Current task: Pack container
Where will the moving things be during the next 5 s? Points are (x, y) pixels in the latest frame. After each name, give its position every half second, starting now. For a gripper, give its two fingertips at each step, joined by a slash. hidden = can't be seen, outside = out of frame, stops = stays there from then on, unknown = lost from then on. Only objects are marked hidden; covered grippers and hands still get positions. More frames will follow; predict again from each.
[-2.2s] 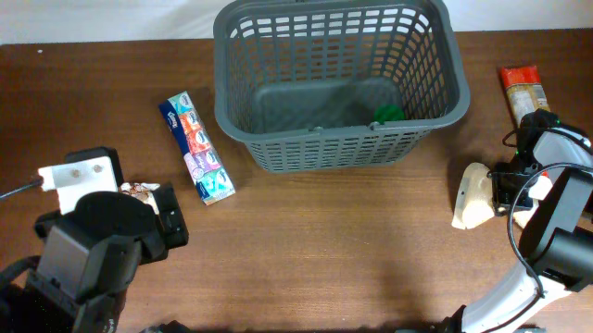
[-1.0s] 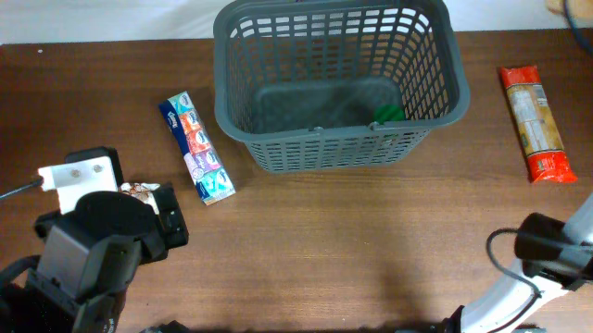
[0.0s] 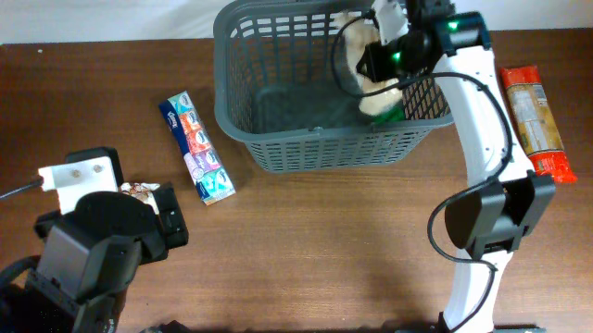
beige paper bag: (369, 65) (346, 110) stops
robot's right gripper: (360, 70)/(366, 68) (348, 74)/(376, 67) outside outside (555, 91)/outside (530, 121)/(575, 123) (521, 129)/(565, 128) (513, 141)/(555, 140) (526, 146)/(568, 148) (518, 142)/(559, 144) (523, 143)/(548, 144)

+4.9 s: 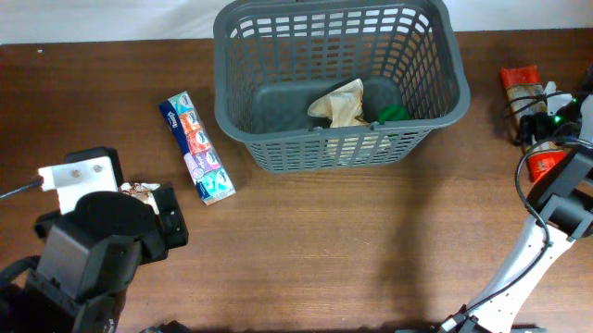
red-ended spaghetti packet: (536, 124) (542, 115) (580, 30) (472, 15) (395, 13) (367, 34) (353, 55) (348, 68) (335, 96) (333, 102) (333, 102)
robot's right gripper: (518, 143)/(555, 145) (538, 137)/(540, 137) (578, 31)/(580, 32) outside (396, 21)/(398, 18) (388, 62)/(389, 60) (380, 78)/(380, 76) (371, 96)/(380, 77) (364, 88)/(384, 60) outside (587, 48)/outside

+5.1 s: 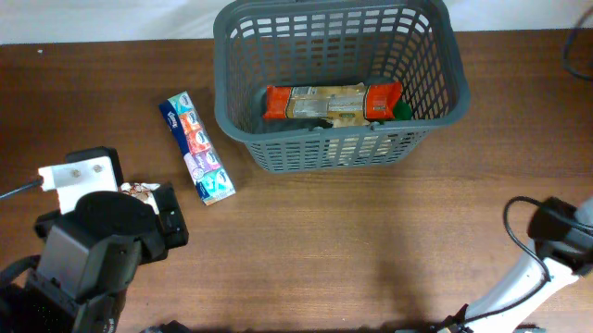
robot's left gripper: (101, 205)/(176, 191) (101, 205)/(176, 191) (101, 205)/(176, 191) (118, 201)/(190, 189) (100, 193)/(174, 174) (94, 164)/(152, 130) (153, 120)/(212, 123) (110, 116)/(164, 97) (146, 129)/(188, 106) (170, 134)/(209, 112) (173, 143)/(211, 120)
robot's right gripper: outside (591, 114)/outside (561, 143)/outside stops

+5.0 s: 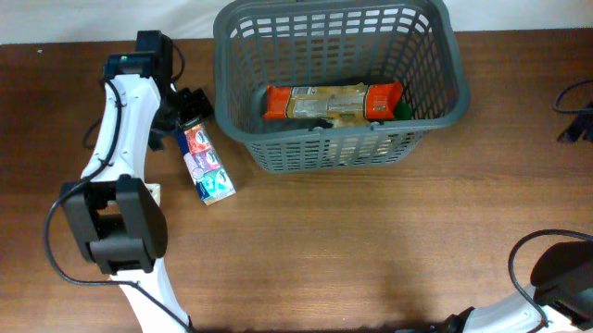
multicoloured tissue pack: (196, 148) (196, 148) (196, 148) (196, 148) (196, 148) (196, 148) (196, 148) (196, 148) (196, 148) (193, 145) (152, 98)
robot's left gripper: (173, 143)/(211, 120) (176, 149)/(215, 131) (177, 144)/(216, 126) (182, 156)/(219, 138) (180, 157)/(217, 138) (181, 160)/(218, 142) (182, 161)/(219, 143) (182, 159)/(219, 141) (190, 155)/(211, 145) (195, 149)/(199, 147) (136, 85)/(140, 82)

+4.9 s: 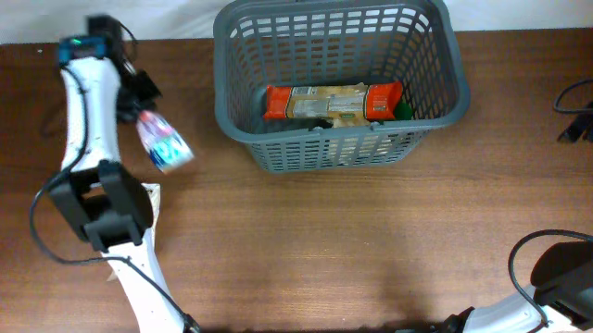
multicoloured tissue pack: (146, 117) (172, 23) (265, 21) (319, 29) (327, 48) (329, 63) (319, 86) (311, 97) stops
robot's left gripper: (147, 110)/(151, 107) outside outside (333, 2)/(338, 5) (336, 46)/(340, 49) (332, 72)/(336, 75) (317, 71)/(348, 94) (301, 61)/(337, 81) (196, 25)/(251, 45) (159, 39)/(220, 51) (111, 176)/(179, 174)

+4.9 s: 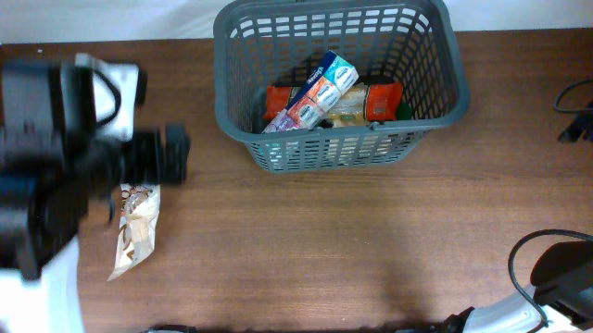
cream and brown pouch: (136, 228) (136, 228) (136, 228) (136, 228) (136, 228) (136, 228) (136, 228) (136, 228) (135, 227) (135, 215) (129, 188)
robot's left gripper: (122, 146)/(189, 148) (87, 256)/(153, 235) (108, 226)/(159, 204) (118, 218)/(162, 199) (104, 209)/(151, 199) (121, 239)/(167, 232) (122, 235)/(167, 229) (121, 226)/(165, 215) (125, 234)/(166, 219) (145, 221)/(146, 221) (119, 151)/(120, 150)

